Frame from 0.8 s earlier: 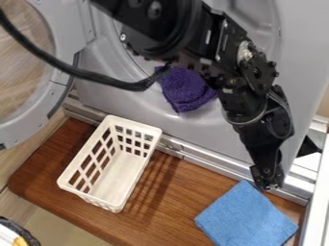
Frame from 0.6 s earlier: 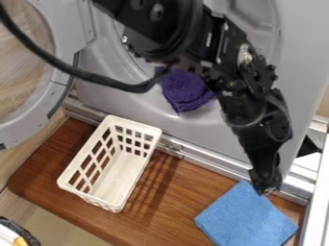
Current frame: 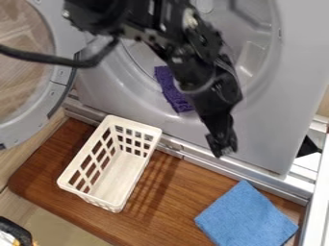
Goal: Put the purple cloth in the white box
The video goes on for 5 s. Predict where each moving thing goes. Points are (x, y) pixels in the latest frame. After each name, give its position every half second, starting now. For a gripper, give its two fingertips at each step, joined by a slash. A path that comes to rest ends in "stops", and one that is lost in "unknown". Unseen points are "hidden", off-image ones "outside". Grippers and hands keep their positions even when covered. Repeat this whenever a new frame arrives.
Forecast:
purple cloth: (194, 84) (194, 84) (194, 84) (193, 85) (192, 86) (199, 82) (169, 90) (140, 116) (126, 145) (123, 154) (123, 157)
black robot gripper: (219, 156)/(233, 152) (205, 125)/(216, 120) (195, 111)/(205, 106) (191, 119)/(202, 114) (191, 120)/(202, 115) (190, 110)/(201, 105) (155, 117)/(166, 112) (126, 144)/(138, 140) (116, 177)/(127, 173) (112, 188)/(132, 192) (114, 192)/(138, 196)

